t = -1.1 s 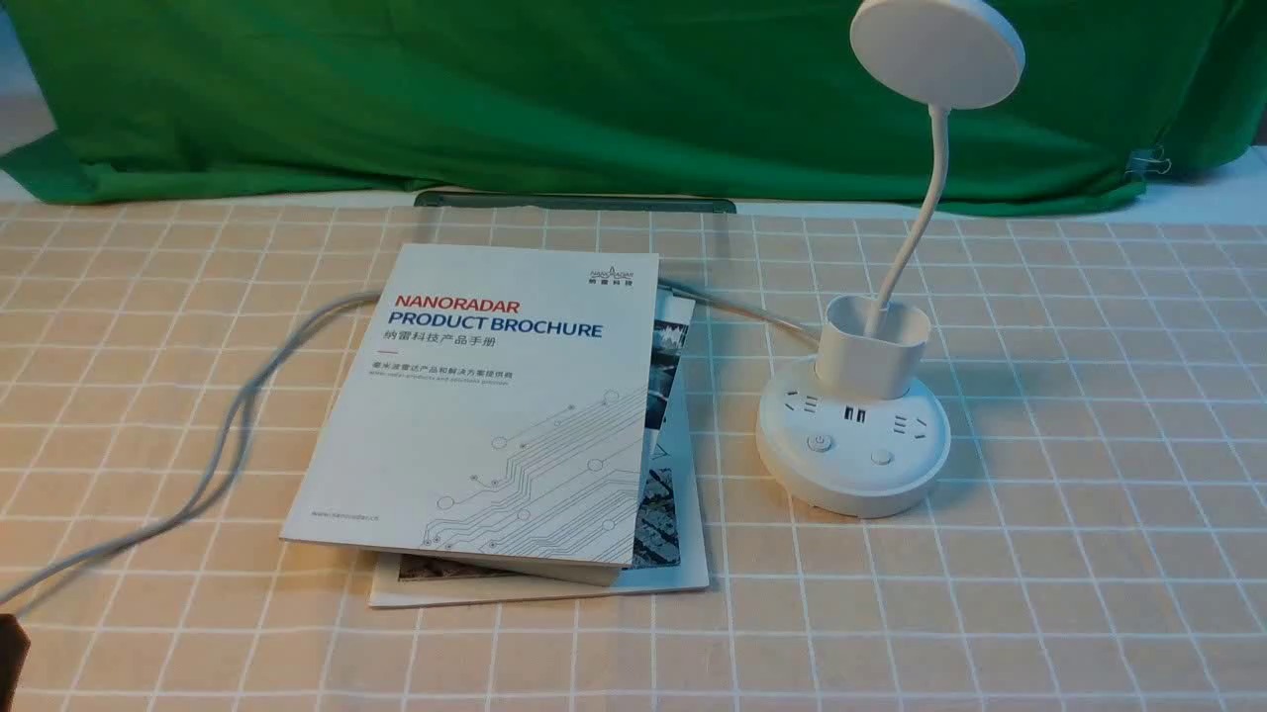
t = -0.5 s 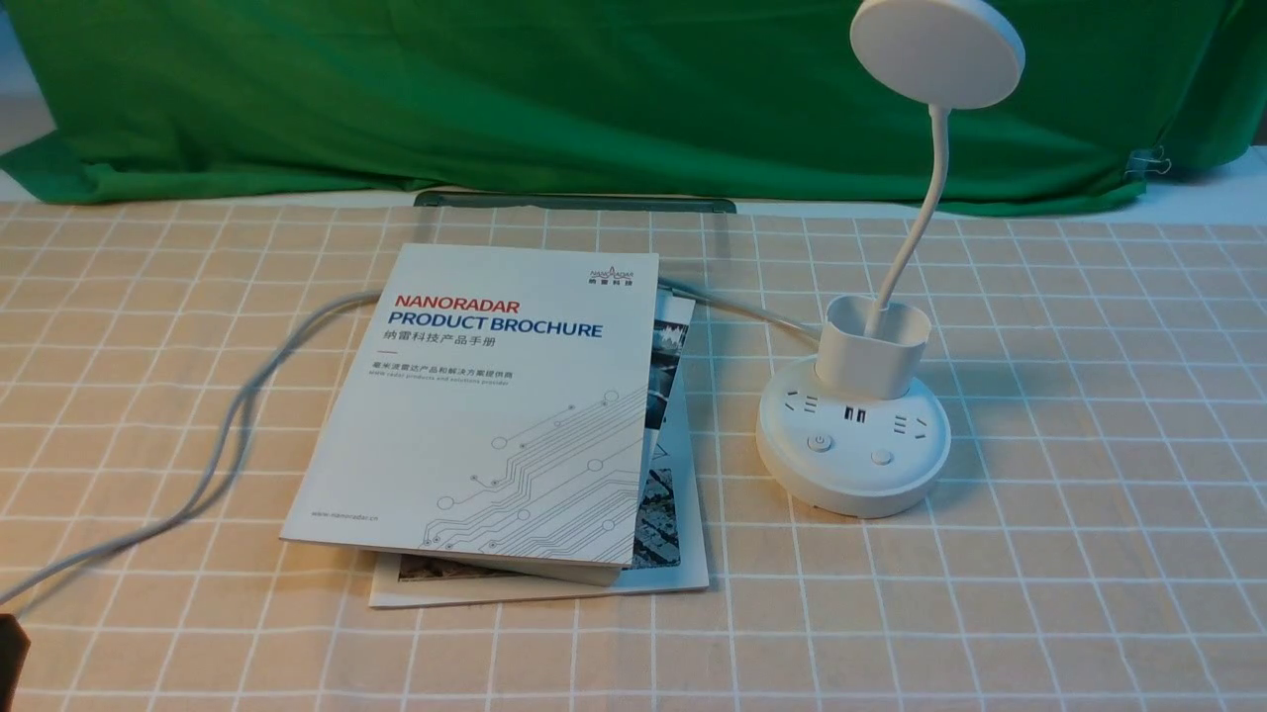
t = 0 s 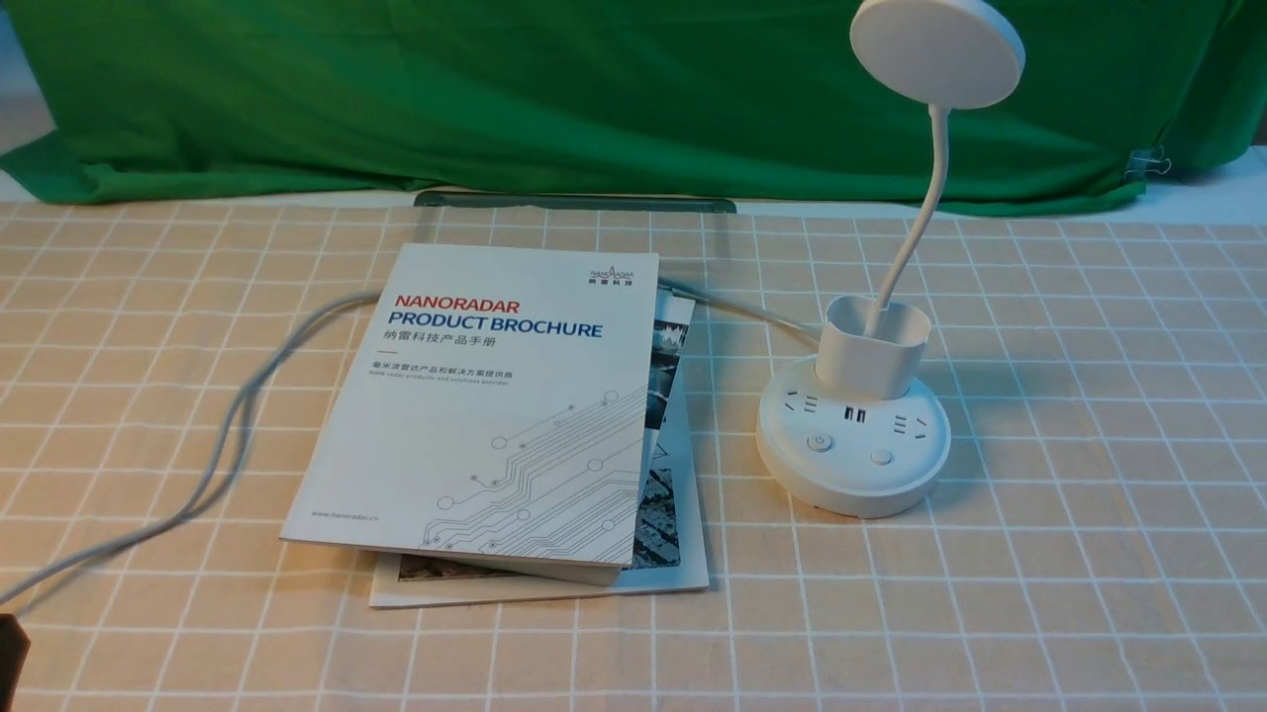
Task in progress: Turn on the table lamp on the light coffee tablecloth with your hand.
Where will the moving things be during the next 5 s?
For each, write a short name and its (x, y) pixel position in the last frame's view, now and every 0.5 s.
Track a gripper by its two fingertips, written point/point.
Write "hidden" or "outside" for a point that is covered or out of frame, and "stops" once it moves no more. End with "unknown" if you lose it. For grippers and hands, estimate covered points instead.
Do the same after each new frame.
robot's right gripper: outside outside outside outside (1032, 415)/(1035, 412) (899, 431)/(902, 428) (883, 449)/(885, 446) (877, 449)/(880, 446) (876, 453)/(879, 450) (938, 368)/(941, 365) (1213, 404)/(1219, 401)

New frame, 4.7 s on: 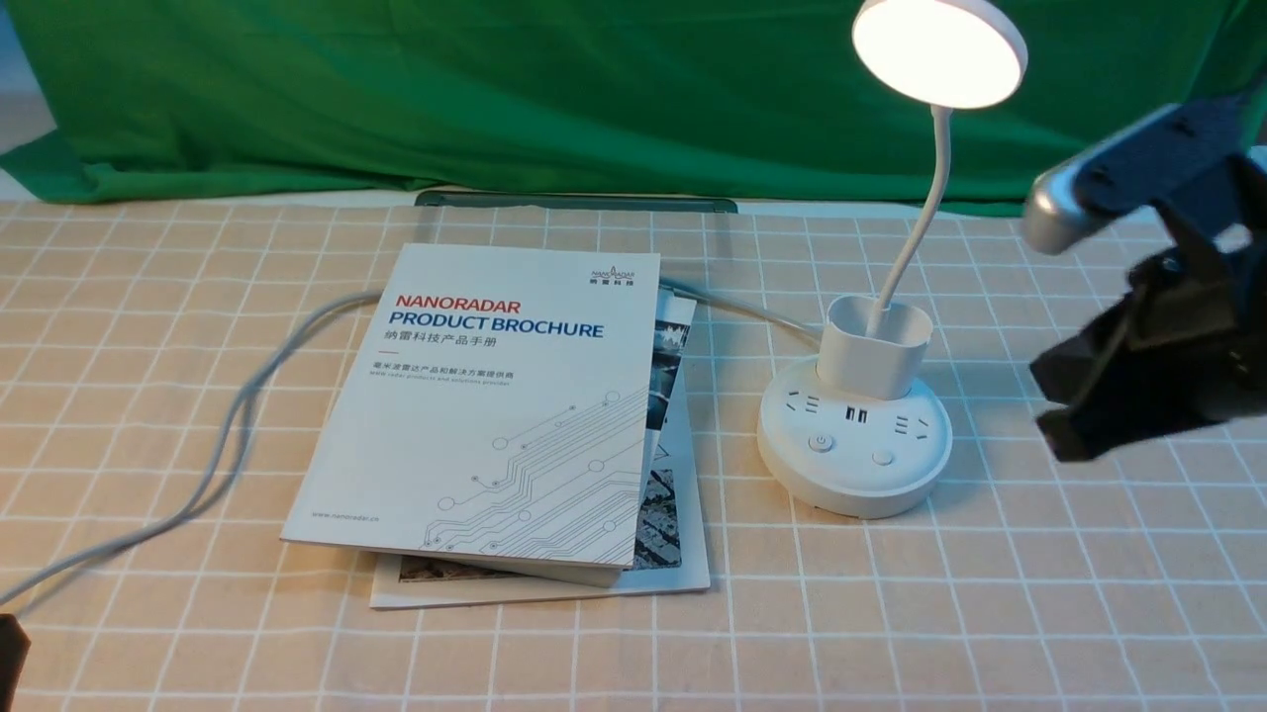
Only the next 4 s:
robot's right gripper: (1045, 369)/(1050, 367) outside outside outside outside outside outside stops

